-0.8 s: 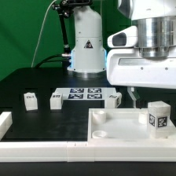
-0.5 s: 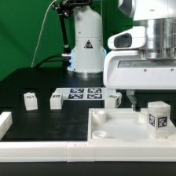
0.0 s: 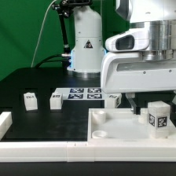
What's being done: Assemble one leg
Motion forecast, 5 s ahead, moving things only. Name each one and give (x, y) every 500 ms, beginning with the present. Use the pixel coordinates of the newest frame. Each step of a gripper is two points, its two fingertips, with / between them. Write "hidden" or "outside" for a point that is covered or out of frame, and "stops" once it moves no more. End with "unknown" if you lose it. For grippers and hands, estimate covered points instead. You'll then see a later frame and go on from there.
white table leg with tags: (159, 120) (155, 120) (156, 120) (156, 120) (157, 120) (157, 120) (157, 120) (155, 120) (155, 120) (148, 120) (144, 119)
white square tabletop: (131, 127) (129, 127) (130, 127) (131, 127) (131, 127) (131, 127) (131, 127) (129, 127) (128, 127) (122, 125) (119, 125)
gripper: (138, 114)/(171, 112) (147, 114)/(162, 113) (150, 112)/(163, 114) (153, 111)/(161, 115) (145, 110)/(172, 117) (142, 110)/outside (140, 113)/(173, 111) (147, 112)/(164, 112) (148, 112)/(164, 113) (139, 110)/(154, 113) (131, 110)/(149, 114)

